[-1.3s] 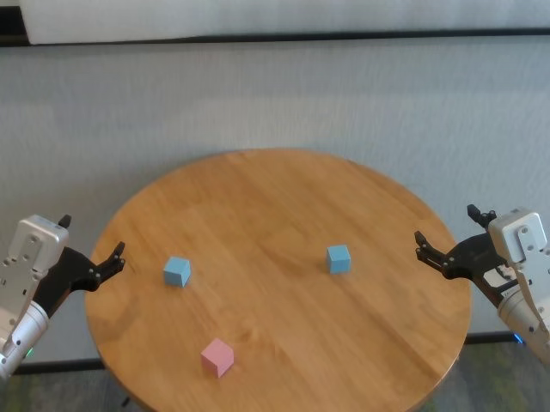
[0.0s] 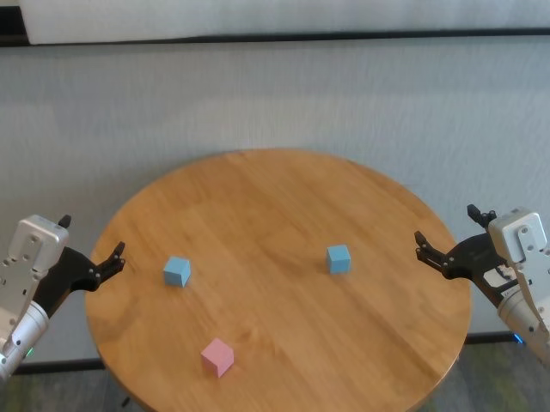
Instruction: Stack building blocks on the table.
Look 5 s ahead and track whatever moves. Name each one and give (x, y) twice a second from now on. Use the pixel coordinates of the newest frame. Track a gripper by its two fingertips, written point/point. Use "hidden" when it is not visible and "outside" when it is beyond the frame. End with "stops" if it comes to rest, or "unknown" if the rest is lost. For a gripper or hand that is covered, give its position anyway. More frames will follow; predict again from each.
robot's left gripper: (69, 213)/(119, 237) (69, 213)/(119, 237) (70, 212)/(120, 238) (84, 215)/(131, 246) (119, 233)/(160, 271) (146, 254)/(184, 296) (165, 275)/(200, 317) (191, 289)/(223, 335) (200, 299)/(229, 345) (203, 308)/(232, 352) (211, 313)/(240, 357)

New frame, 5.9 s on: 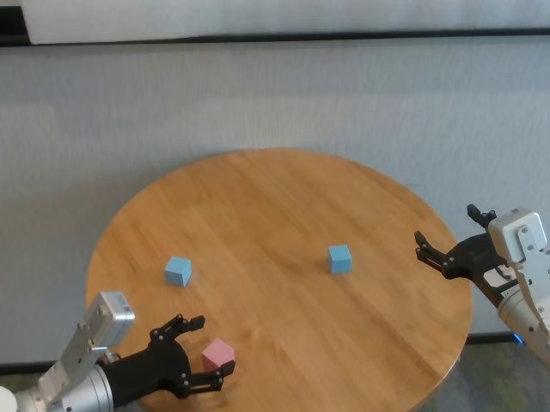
pink cube: (217, 357) (217, 357) (217, 357) (217, 356) (217, 355) (210, 343) (203, 330) (201, 317) (219, 302) (237, 287) (247, 278)
robot's left gripper: (209, 315)/(237, 356) (207, 317)/(235, 357) (204, 318)/(233, 357) (205, 318)/(233, 356) (207, 320)/(234, 357) (209, 324)/(232, 354) (209, 322)/(224, 341) (201, 297)/(213, 311) (212, 273)/(224, 288) (239, 266)/(250, 281) (255, 261)/(266, 276)

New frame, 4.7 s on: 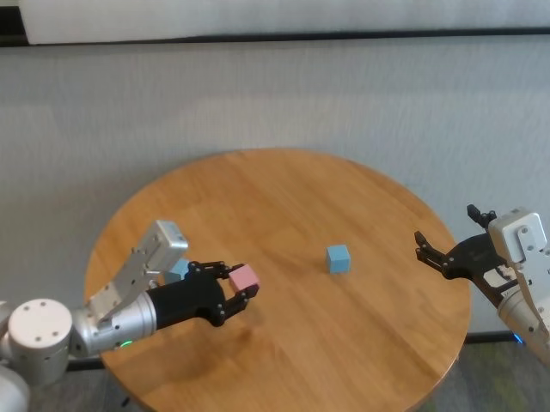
pink cube: (244, 281) (249, 277) (255, 276) (260, 284) (264, 292) (264, 295) (262, 297) stops
robot's left gripper: (248, 264)/(259, 280) (257, 259)/(267, 274) (258, 262)/(269, 276) (264, 270)/(274, 285) (268, 277)/(278, 291) (267, 279)/(278, 295) (261, 267)/(277, 292) (235, 244)/(261, 278) (198, 239)/(228, 275) (168, 241)/(200, 276) (162, 241)/(195, 276)
robot's right gripper: (416, 238)/(463, 214) (416, 238)/(463, 214) (416, 238)/(463, 214) (416, 238)/(463, 214) (416, 238)/(463, 214) (416, 238)/(463, 214) (416, 238)/(463, 214) (416, 238)/(463, 214) (416, 238)/(463, 214) (414, 237)/(462, 213) (392, 240)/(439, 214)

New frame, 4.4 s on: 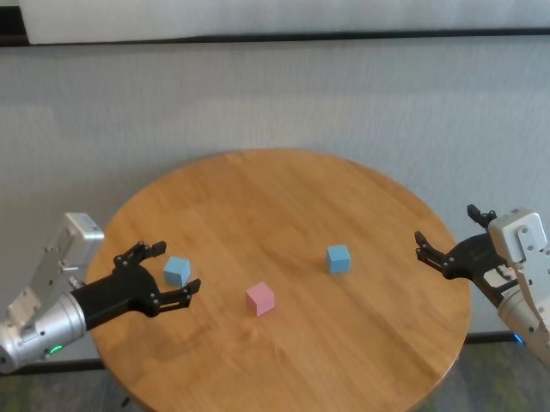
robot's right gripper: (415, 238)/(463, 214) (398, 238)/(445, 213) (368, 251)/(415, 227) (354, 265)/(400, 245) (346, 268)/(391, 252) (336, 266)/(382, 251) (326, 262)/(371, 248) (314, 256)/(359, 243) (309, 253)/(353, 241) (313, 256)/(357, 245) (314, 262)/(357, 251)

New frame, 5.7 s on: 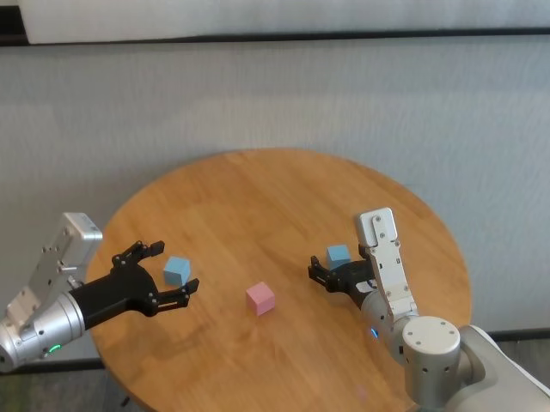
blue cube: (339, 259) (339, 259) (339, 259) (337, 253) (324, 243) (312, 257) (301, 271) (290, 282) (281, 285) (272, 289) (266, 288)
robot's right gripper: (312, 263)/(355, 252) (314, 263)/(355, 253) (321, 262)/(350, 254) (323, 258)/(341, 253) (313, 240)/(329, 233) (302, 246)/(317, 237) (289, 277)/(304, 266) (277, 292)/(292, 281) (268, 297)/(283, 285) (259, 300)/(274, 288) (252, 298)/(267, 286)

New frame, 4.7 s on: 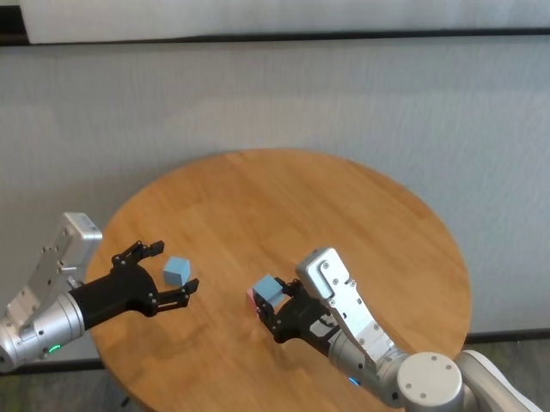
blue cube: (268, 291) (265, 286) (263, 284) (263, 283) (262, 282) (262, 283) (262, 285) stops
robot's right gripper: (256, 300)/(270, 288) (251, 296)/(266, 285) (250, 293)/(264, 283) (249, 292)/(264, 281) (249, 292)/(264, 281) (250, 293)/(264, 283) (248, 294)/(264, 282) (243, 294)/(270, 275) (254, 267)/(295, 242) (299, 239)/(343, 216) (317, 246)/(359, 223)

